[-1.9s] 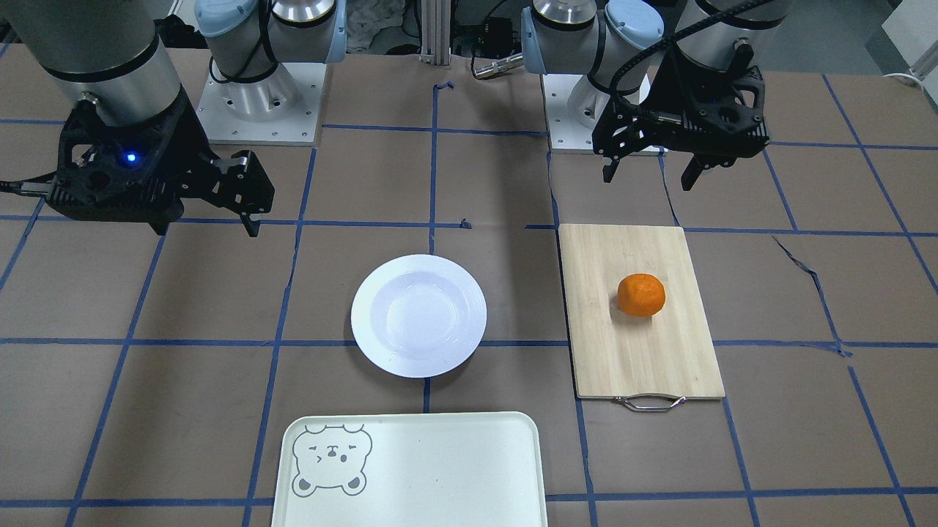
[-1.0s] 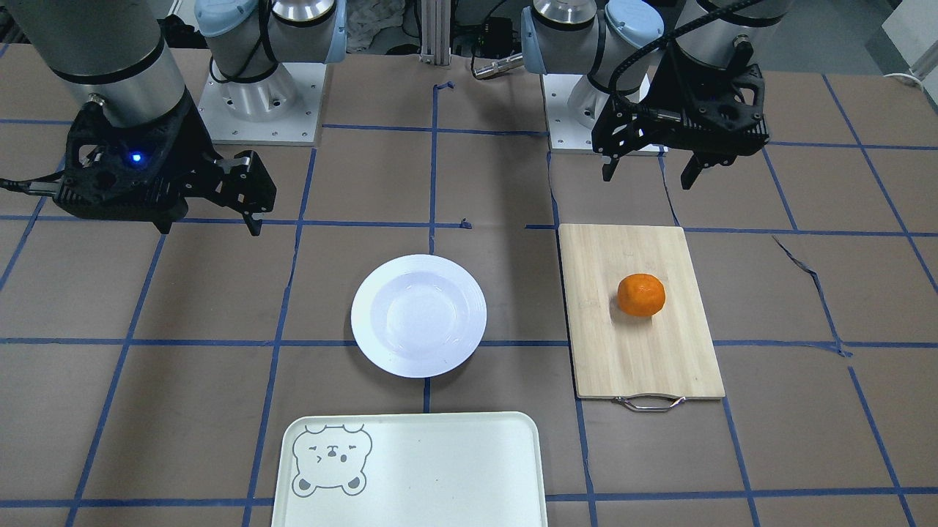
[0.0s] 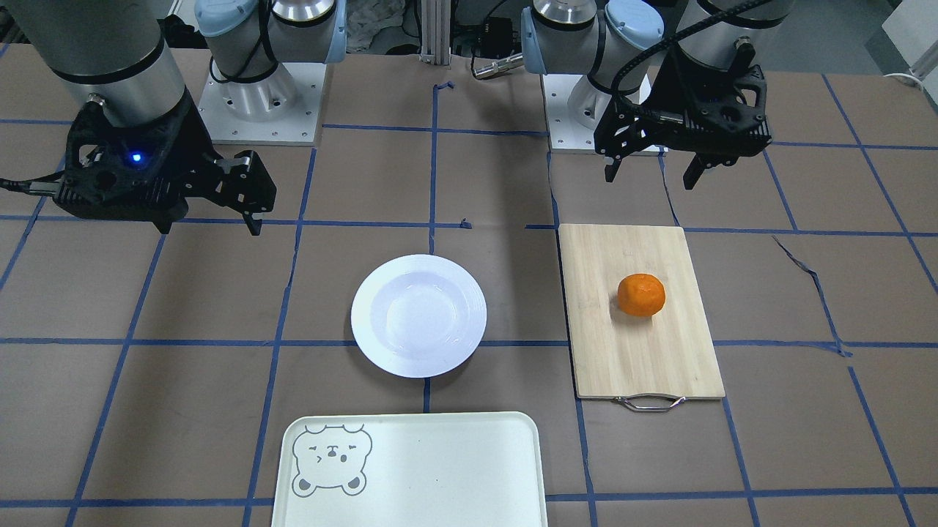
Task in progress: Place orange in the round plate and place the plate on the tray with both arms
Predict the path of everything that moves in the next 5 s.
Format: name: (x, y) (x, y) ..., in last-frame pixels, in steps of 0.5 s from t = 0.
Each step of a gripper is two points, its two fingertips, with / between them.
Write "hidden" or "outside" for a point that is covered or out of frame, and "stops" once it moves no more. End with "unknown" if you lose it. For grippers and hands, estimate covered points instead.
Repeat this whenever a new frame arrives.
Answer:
orange: (640, 294) (640, 294) (640, 294) (640, 294) (641, 294) (642, 295) (644, 295) (639, 303) (593, 310) (480, 301) (448, 311)
robot's left gripper: (682, 185)/(611, 178) (682, 186)/(610, 180) (712, 207)/(647, 207) (717, 238)/(666, 248) (684, 266)/(639, 279) (672, 279)/(628, 291) (665, 289)/(624, 300) (658, 300)/(625, 308) (608, 307)/(572, 319) (495, 294)/(459, 307) (452, 301)/(415, 315)

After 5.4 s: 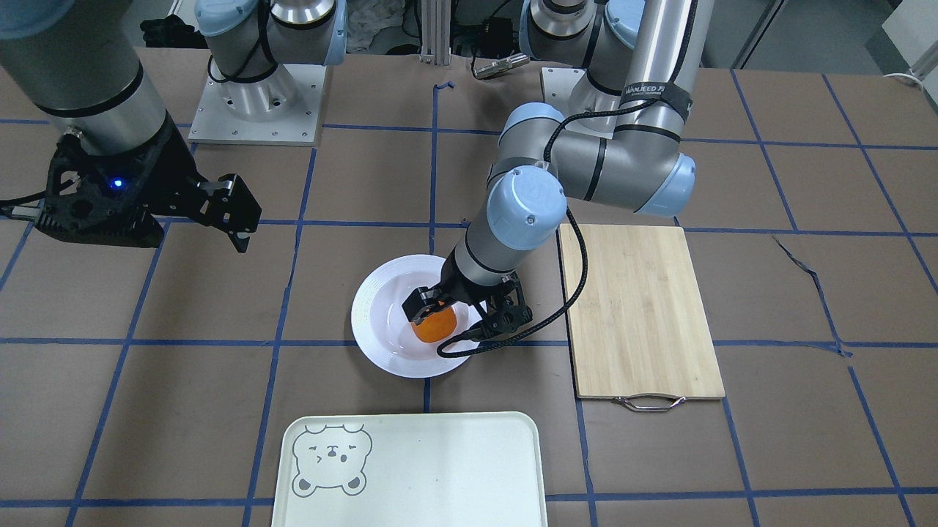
orange: (434, 321) (425, 311) (424, 313) (424, 315) (424, 318) (427, 319) (430, 320) (423, 347) (408, 406) (397, 477) (396, 522)
round white plate: (419, 315) (419, 315) (419, 315) (419, 315) (419, 315) (421, 316) (423, 317) (417, 333) (401, 392) (389, 465) (390, 501)
robot's left gripper: (469, 301)/(421, 318) (589, 299)/(533, 314) (717, 268)/(657, 287) (750, 233)/(684, 245) (737, 202)/(670, 211) (715, 195)/(650, 200) (707, 193)/(642, 197) stops
robot's right gripper: (242, 249)/(164, 244) (279, 303)/(212, 301) (347, 317)/(296, 319) (379, 319)/(336, 324) (393, 314)/(353, 320) (403, 310)/(369, 316) (394, 313)/(380, 315) (381, 320)/(378, 320) (361, 366)/(358, 365) (340, 483)/(337, 482) (346, 502)/(342, 501)

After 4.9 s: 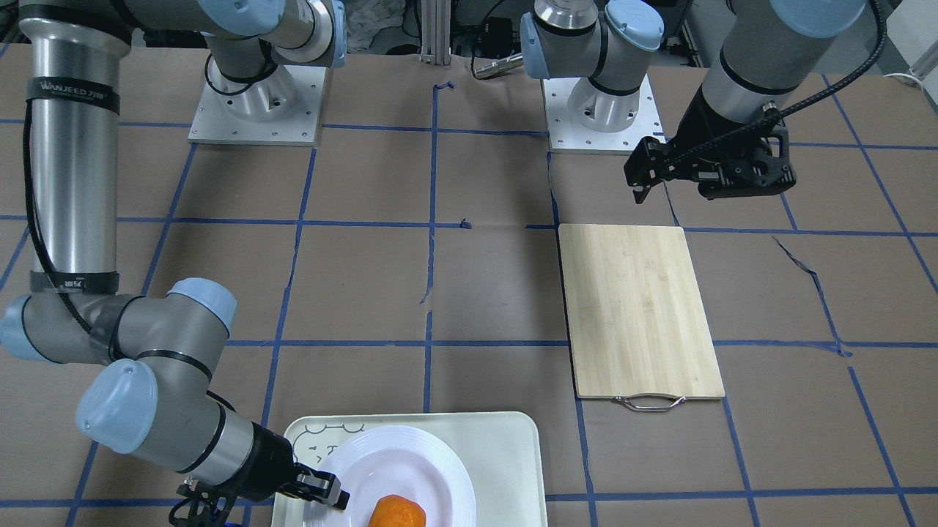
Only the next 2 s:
robot's right gripper: (345, 501)/(342, 500) (346, 503)/(322, 497) (288, 459)/(223, 453) (272, 289)/(188, 289) (270, 249)/(188, 253)

